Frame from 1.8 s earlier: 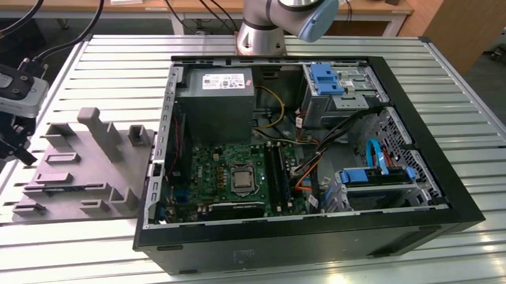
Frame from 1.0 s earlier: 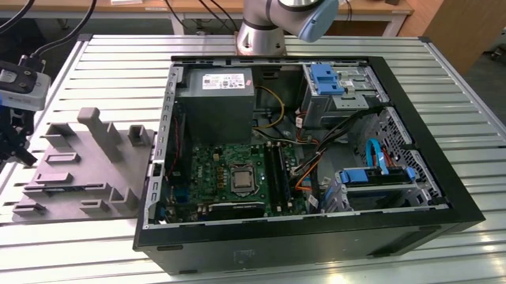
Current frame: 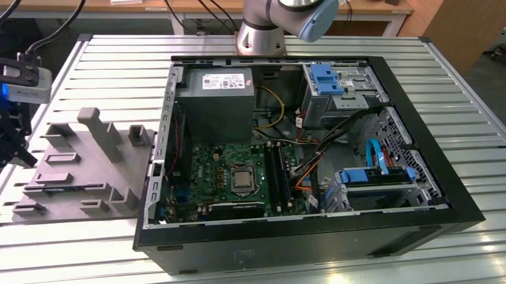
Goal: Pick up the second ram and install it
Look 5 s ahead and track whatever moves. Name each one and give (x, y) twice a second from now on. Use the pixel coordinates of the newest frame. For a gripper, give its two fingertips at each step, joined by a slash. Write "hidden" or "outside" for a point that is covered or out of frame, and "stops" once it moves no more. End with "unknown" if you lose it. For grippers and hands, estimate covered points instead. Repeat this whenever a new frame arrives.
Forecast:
gripper: (32, 175)/(32, 175) (32, 174)/(32, 175) (34, 174)/(34, 174) (36, 175)/(35, 175) (40, 177)/(39, 178) (43, 179)/(43, 180) (45, 181)/(45, 182) (48, 184)/(48, 184) (50, 186)/(50, 186) (53, 188)/(53, 189) (54, 190)/(54, 190)

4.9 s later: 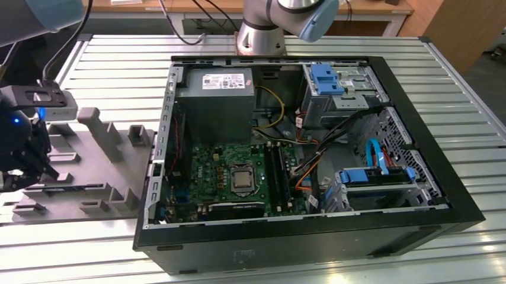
gripper: (54, 190)/(54, 190) (55, 191)/(55, 191) (56, 192)/(55, 193) (56, 194)/(56, 194) (57, 195)/(57, 196) (58, 197)/(58, 197) (58, 197)/(58, 197) (59, 193)/(57, 201) (61, 190)/(56, 204) stops

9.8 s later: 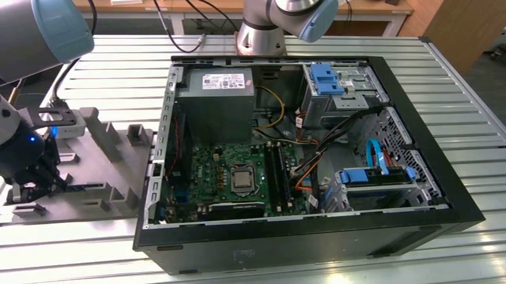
blue RAM stick: (66, 189) (65, 189) (64, 188) (64, 188) (63, 187) (63, 187) (63, 187) (62, 186) (60, 184) (57, 182) (55, 180)
gripper: (63, 199)/(63, 201) (63, 199)/(63, 201) (63, 199)/(63, 201) (63, 199)/(63, 201) (61, 197)/(61, 198) (61, 197)/(61, 198) (61, 197)/(61, 198) (60, 196)/(60, 198) (58, 194)/(58, 196) (56, 192)/(55, 194) (53, 190)/(52, 191)

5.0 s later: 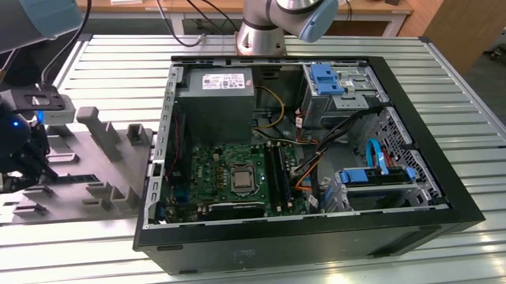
blue RAM stick: (55, 180) (50, 176) (46, 171) (41, 167) (36, 162) (31, 158) (25, 153) (19, 147) (13, 140) (10, 134) (7, 127)
gripper: (53, 190)/(52, 191) (50, 187)/(49, 189) (43, 182)/(43, 183) (38, 177)/(38, 179) (33, 173)/(32, 174) (28, 168)/(27, 170) (21, 162)/(21, 164) (14, 156)/(13, 158) (6, 150)/(5, 151) outside outside

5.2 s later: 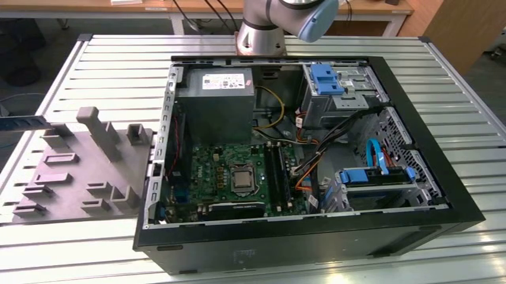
blue RAM stick: (6, 124) (4, 116) (3, 109) (2, 103) (2, 96) (2, 96) (2, 94) (2, 90) stops

